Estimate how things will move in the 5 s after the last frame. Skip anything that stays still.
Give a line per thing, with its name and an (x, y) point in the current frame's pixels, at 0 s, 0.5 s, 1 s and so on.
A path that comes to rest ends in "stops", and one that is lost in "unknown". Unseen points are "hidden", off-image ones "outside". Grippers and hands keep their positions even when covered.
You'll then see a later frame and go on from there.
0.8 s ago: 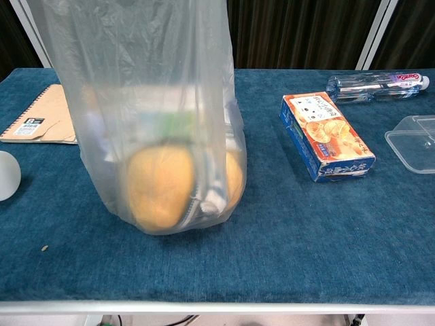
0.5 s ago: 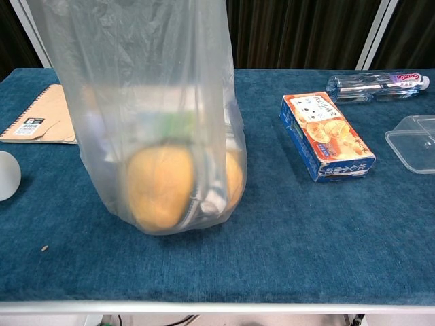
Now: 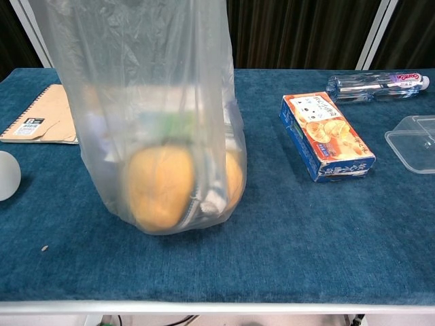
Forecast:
filled translucent plastic bag: (150, 109) (150, 109) (150, 109) (150, 108) (152, 106) (158, 103) (159, 102) (158, 101) (153, 98) (152, 102) (155, 97)

